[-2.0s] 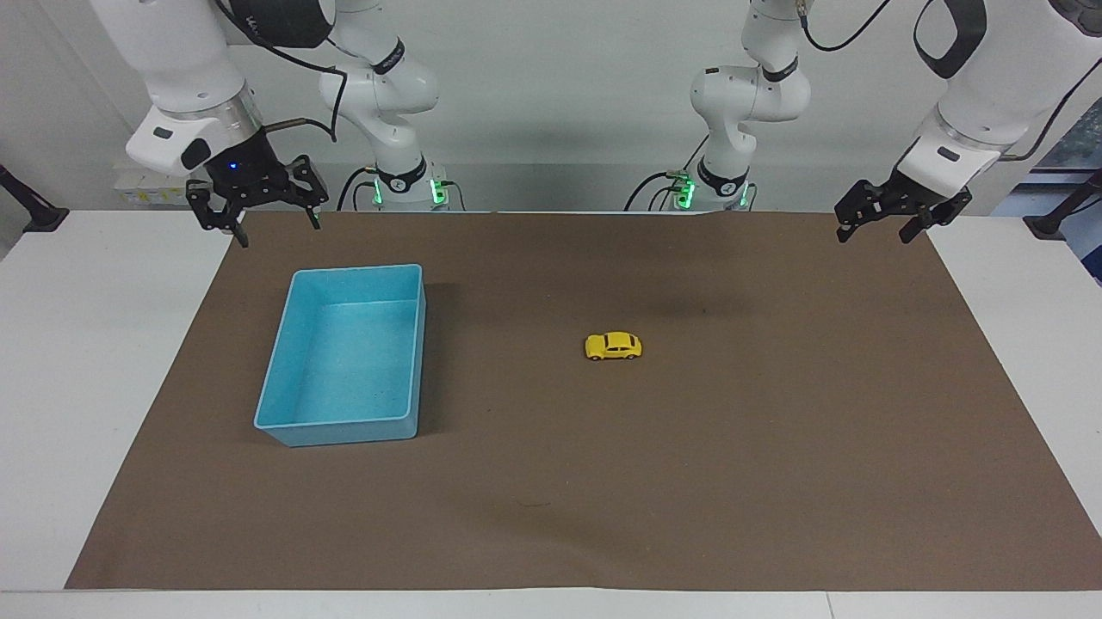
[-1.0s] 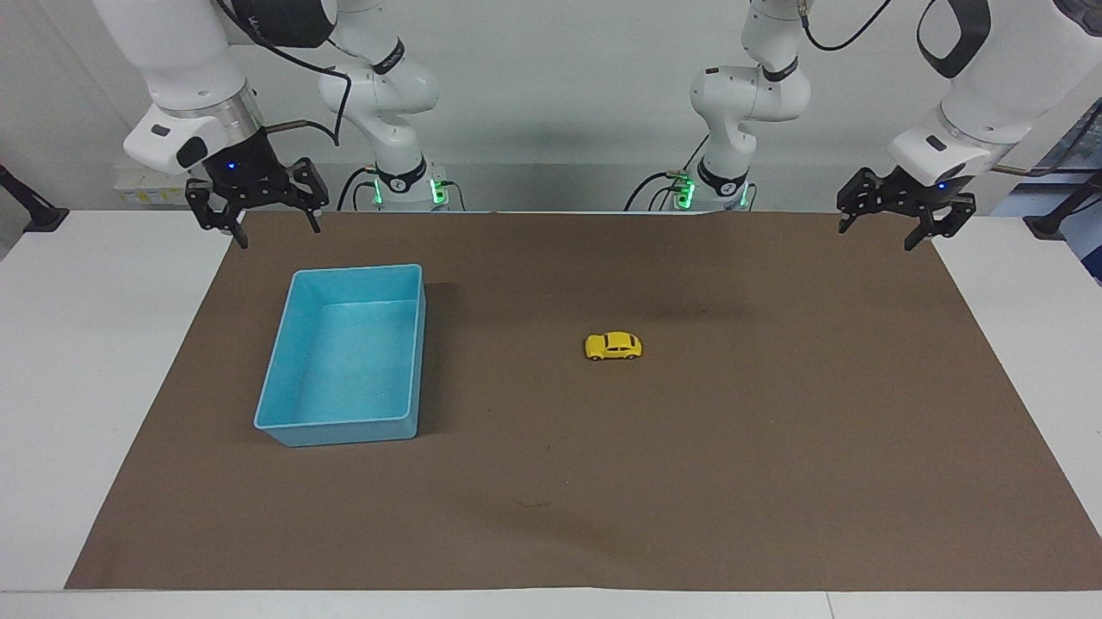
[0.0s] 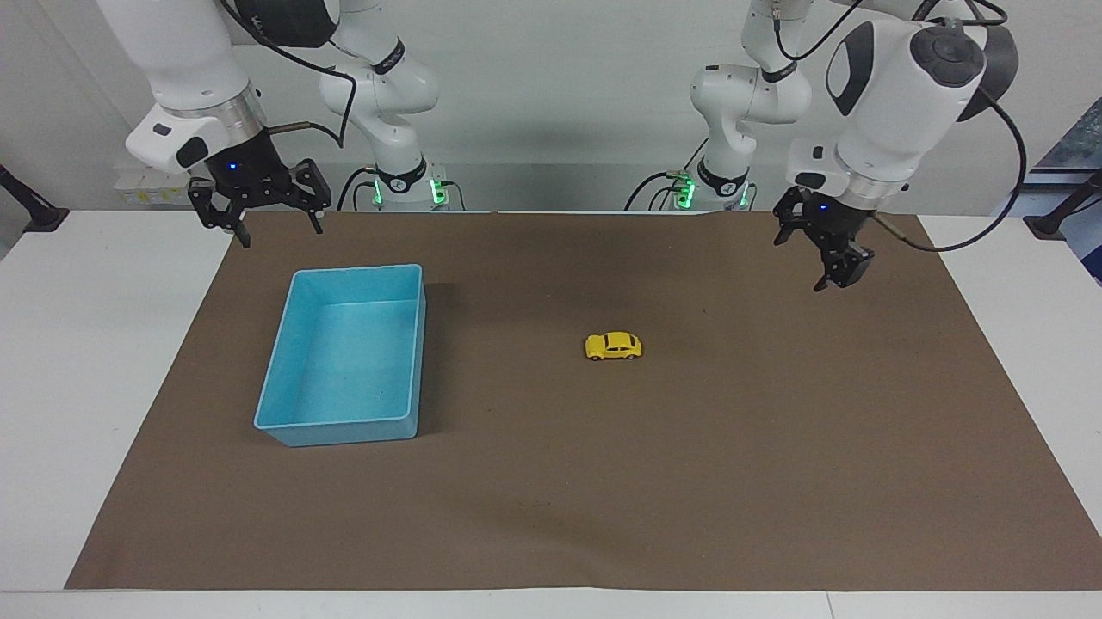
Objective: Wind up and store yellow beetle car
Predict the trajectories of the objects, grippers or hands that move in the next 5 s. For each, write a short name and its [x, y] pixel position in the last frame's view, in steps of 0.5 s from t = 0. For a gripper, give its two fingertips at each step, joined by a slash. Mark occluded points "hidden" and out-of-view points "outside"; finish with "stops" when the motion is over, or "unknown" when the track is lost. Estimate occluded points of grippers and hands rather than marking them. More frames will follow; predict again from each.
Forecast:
yellow beetle toy car: [613, 346] [613, 346] [613, 346] [613, 346] [613, 346] [613, 345] [613, 343] [625, 347] [652, 346] [686, 344] [702, 344]
robot's left gripper: [783, 245]/[821, 287] [707, 271]/[730, 312] [657, 311]/[672, 350] [630, 325]/[643, 363] [604, 322]/[615, 359] [600, 329]/[609, 358] [604, 336]/[610, 354] [616, 341]/[621, 359] [643, 340]/[648, 358] [680, 337]/[685, 355] [695, 337]/[700, 355]

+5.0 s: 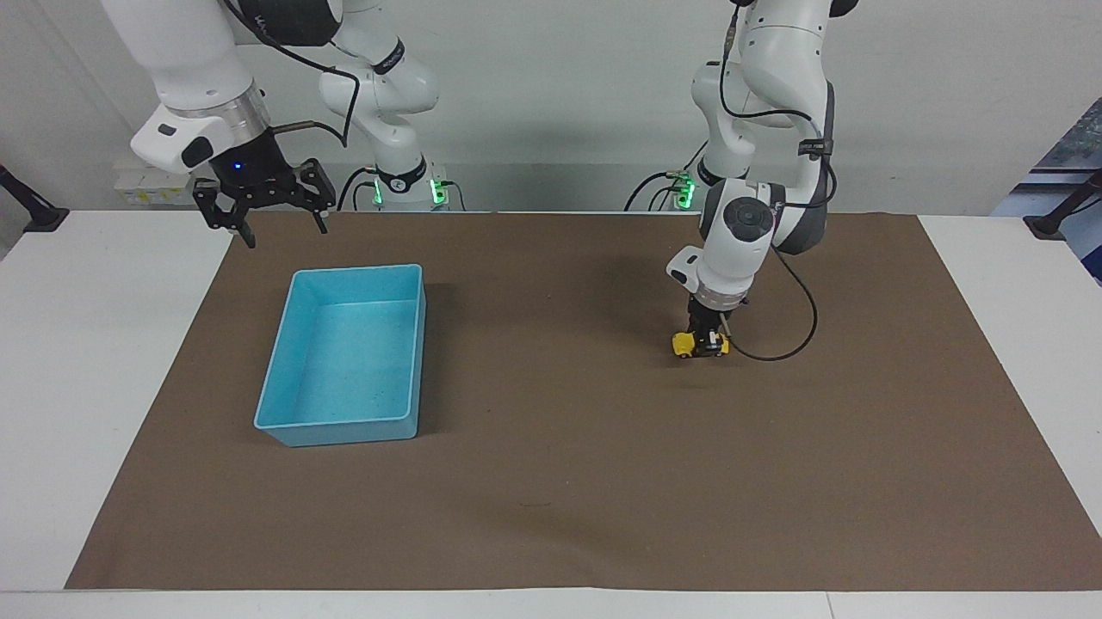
yellow beetle toy car: [701, 344] [718, 342] [672, 342] [550, 348] [489, 352] [451, 354] stops
robot's left gripper: [693, 337]/[698, 355] [712, 336]/[717, 354] [718, 307]/[726, 349] [765, 318]/[802, 355] [833, 309]/[893, 324] [845, 299]/[903, 296] [839, 265]/[896, 263] [835, 262]/[891, 261] [836, 249]/[893, 248] [831, 237]/[887, 236] [834, 237]/[889, 236]
robot's right gripper: [254, 242]/[321, 229] [255, 242]/[321, 229] [255, 242]/[322, 229] [278, 242]/[344, 227] [342, 243]/[400, 216] [380, 244]/[423, 206] [436, 280]/[456, 239] [450, 315]/[461, 273] [454, 338]/[462, 298] [447, 355]/[455, 315] [451, 373]/[458, 334]

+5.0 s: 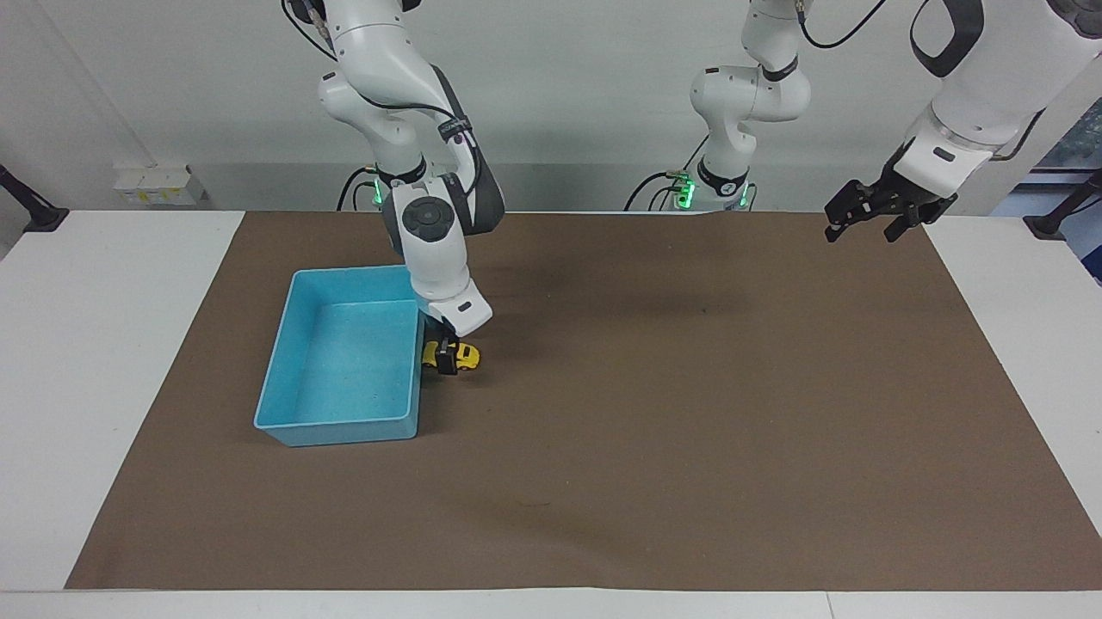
yellow beetle toy car: [451, 354] [451, 356] [452, 358] [455, 361] [457, 349] [441, 333] [386, 340] [359, 342] [363, 349] stops
robot's right gripper: [451, 373]/[458, 334] [449, 370]/[453, 345] [451, 365]/[453, 348] [457, 367]/[459, 350] [462, 360]/[464, 342] [443, 338]/[446, 320] [381, 348]/[383, 328] [355, 349]/[357, 330] [362, 358]/[364, 341] [363, 365]/[366, 337] [355, 370]/[364, 330]

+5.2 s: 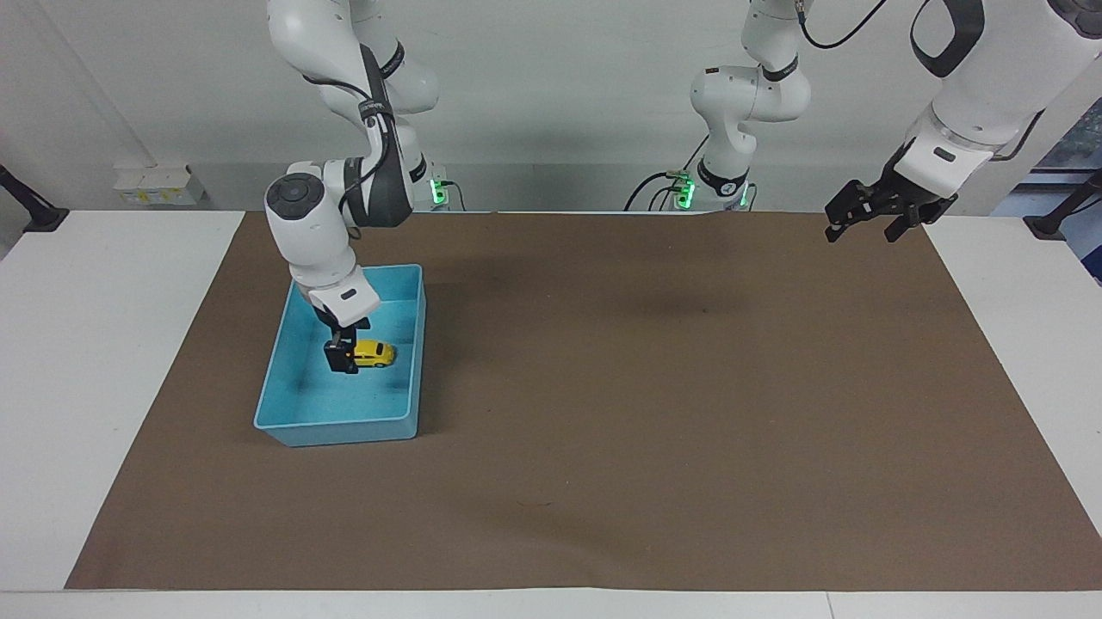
robot's right gripper: [352, 371]/[363, 330] [339, 370]/[356, 328] [300, 354]/[331, 311] [276, 284]/[332, 250] [281, 229]/[347, 219] [274, 217]/[339, 212] [264, 217]/[329, 213] [257, 224]/[323, 220] stops

